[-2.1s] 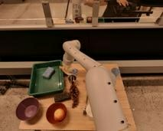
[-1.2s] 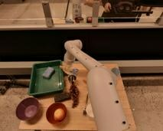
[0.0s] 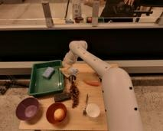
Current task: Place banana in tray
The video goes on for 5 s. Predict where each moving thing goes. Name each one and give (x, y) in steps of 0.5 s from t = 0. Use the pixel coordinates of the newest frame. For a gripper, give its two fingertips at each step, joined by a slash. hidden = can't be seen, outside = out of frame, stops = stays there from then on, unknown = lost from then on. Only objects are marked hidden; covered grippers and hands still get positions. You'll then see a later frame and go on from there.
peeled yellow banana: (66, 72) (66, 72) (66, 71) (66, 70) (66, 69) (62, 68) (55, 70) (51, 76) (52, 82) (52, 84) (52, 84)
robot's right gripper: (66, 70)/(62, 62) (66, 68)/(60, 58) (67, 72)/(61, 63) (65, 71)/(62, 66) (64, 68)/(63, 66) (62, 64)/(60, 61) (53, 70)/(50, 66) (54, 77)/(43, 70) (56, 79)/(41, 72) stops

